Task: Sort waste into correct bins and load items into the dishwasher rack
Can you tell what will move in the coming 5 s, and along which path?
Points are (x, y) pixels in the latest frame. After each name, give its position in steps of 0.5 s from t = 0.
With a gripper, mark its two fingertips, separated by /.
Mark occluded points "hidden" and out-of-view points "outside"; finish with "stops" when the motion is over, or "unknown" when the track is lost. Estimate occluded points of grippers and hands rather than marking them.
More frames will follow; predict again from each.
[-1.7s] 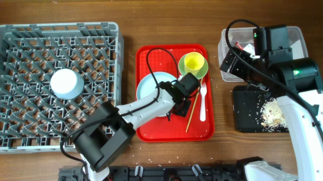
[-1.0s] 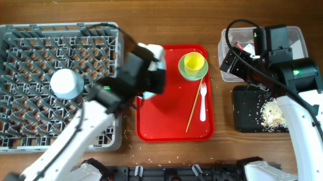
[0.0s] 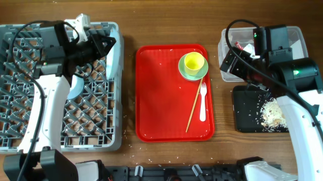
light blue plate: (113, 54) (96, 59) (88, 60) (88, 58) (91, 58) (94, 58) (100, 51) (97, 46) stops
robot's left gripper: (111, 42)/(115, 40) (74, 49)/(93, 42) (107, 51)/(108, 50) (111, 61)/(111, 60) (112, 60)/(112, 60) (66, 58)/(66, 58) (87, 56)/(87, 56) (90, 54)/(96, 49) (181, 55)/(194, 59) (191, 62)/(199, 67) (190, 68)/(197, 73)

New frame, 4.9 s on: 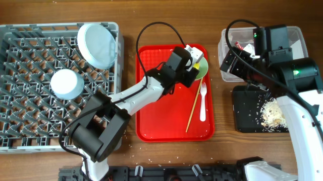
yellow cup: (191, 62) (190, 60) (153, 60) (65, 62) (49, 68) (45, 87) (43, 92) stops
pale green bowl: (193, 67) (191, 68) (190, 69) (190, 69) (190, 69) (190, 69) (190, 69) (186, 70) (181, 72) (179, 72) (119, 29)
robot's left gripper: (191, 66)/(198, 72) (192, 72)/(193, 72) (133, 52)/(133, 52) (45, 61)/(45, 61) (41, 66)/(41, 66) (30, 94)/(27, 89) (42, 63)/(42, 62) (178, 64)/(191, 69) (187, 76)/(197, 83) (190, 81)/(190, 81) (126, 28)/(126, 28)

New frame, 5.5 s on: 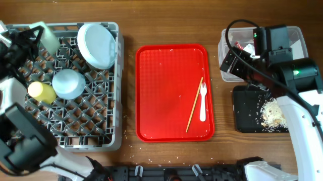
pale green bowl: (46, 38) (45, 47) (31, 58) (38, 68) (41, 69) stops
robot's left gripper: (42, 28)/(42, 28) (44, 38)/(44, 38) (12, 68)/outside (36, 32)/(36, 32) (29, 61)/(29, 61) (34, 70)/(34, 70) (20, 56)/(28, 44) (163, 84)/(179, 85) (184, 103)/(198, 110) (188, 106)/(192, 108) (188, 112)/(188, 112)

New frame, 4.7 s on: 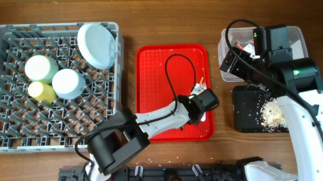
wooden chopstick: (192, 104) (182, 101) (105, 81) (110, 83) hidden hidden hidden (111, 96) stops
white plastic fork: (203, 102) (203, 107) (203, 107) (203, 107) (203, 107) (202, 107) (199, 106) (196, 106) (187, 102) (181, 97) (178, 99)
robot's left gripper: (188, 109)/(190, 111) (182, 107)/(182, 107) (107, 92)/(107, 92) (109, 95)/(110, 95) (115, 94)/(124, 94) (182, 109)/(193, 108) (199, 112)/(209, 113) (199, 107)/(202, 108) (187, 100)/(190, 101) (178, 92)/(180, 92) (178, 97)/(178, 97)

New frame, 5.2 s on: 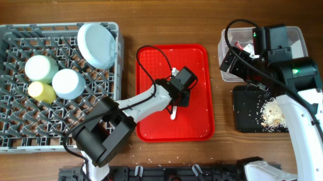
white plastic fork: (177, 101) (178, 101) (173, 101) (177, 105) (166, 104) (148, 99) (119, 91) (109, 89) (111, 90) (114, 92) (114, 92)
robot's left gripper: (175, 98)/(184, 100) (174, 91)/(187, 93) (171, 88)/(177, 90) (179, 92)/(181, 93) (176, 99)/(179, 99) (147, 83)/(151, 83) (102, 68)/(107, 68) (99, 74)/(116, 74) (100, 115)/(126, 110) (98, 142)/(123, 136) (97, 120)/(122, 122)

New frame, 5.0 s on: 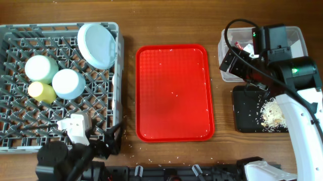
robot's left gripper: (97, 120)/(122, 122) (92, 95)/(116, 97) (79, 99)/(101, 93) stops
robot's right gripper: (224, 61)/(251, 73) (224, 61)/(250, 73) (224, 61)/(250, 73) (224, 61)/(250, 73) (224, 61)/(250, 73) (251, 75)/(276, 90) (212, 98)/(237, 88) (207, 105)/(231, 92) (219, 98)/(246, 91) (227, 93)/(254, 90) (227, 93)/(255, 90)

